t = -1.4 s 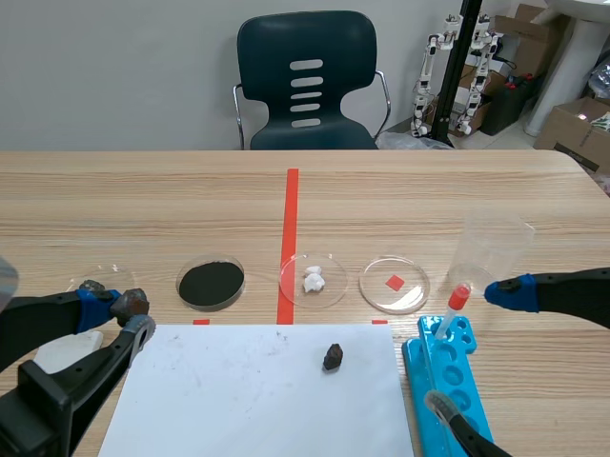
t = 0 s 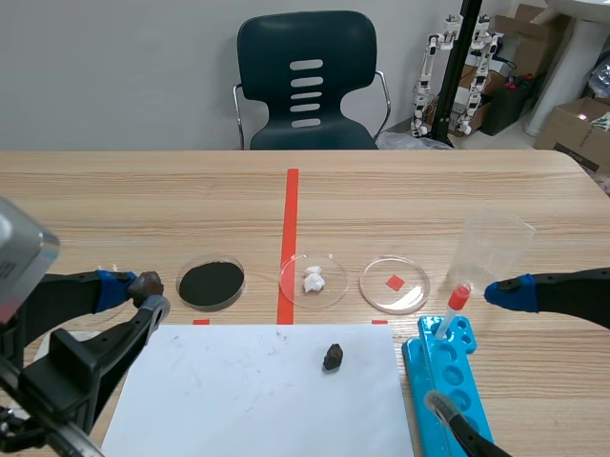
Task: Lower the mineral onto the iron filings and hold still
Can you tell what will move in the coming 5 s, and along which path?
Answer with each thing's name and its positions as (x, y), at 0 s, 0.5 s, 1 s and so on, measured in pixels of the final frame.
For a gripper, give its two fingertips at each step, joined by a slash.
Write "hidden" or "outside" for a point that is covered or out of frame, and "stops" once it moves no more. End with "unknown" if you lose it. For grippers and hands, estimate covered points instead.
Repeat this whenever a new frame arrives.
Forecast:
dark brown mineral: (146, 288) (178, 266) hidden hidden hidden hidden hidden hidden (189, 244) (154, 308) (140, 353)
robot's left gripper: (139, 298)/(153, 308) (180, 257)/(192, 261) (178, 263)/(188, 264) (199, 273)/(208, 273) (205, 282)/(214, 282) (203, 282)/(213, 282) (203, 282)/(213, 282) (207, 249)/(217, 249) (185, 247)/(197, 251) (147, 319)/(160, 328) (132, 364)/(147, 377)

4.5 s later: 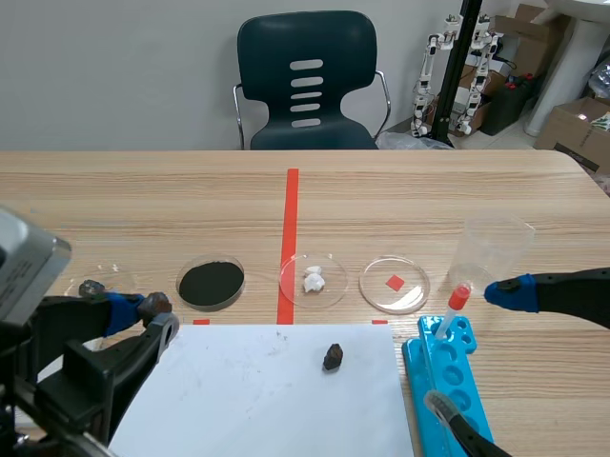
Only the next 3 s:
dark brown mineral: (154, 308) (140, 353) stops
robot's left gripper: (147, 319)/(160, 328) (132, 364)/(147, 377) (132, 359)/(146, 371) stops

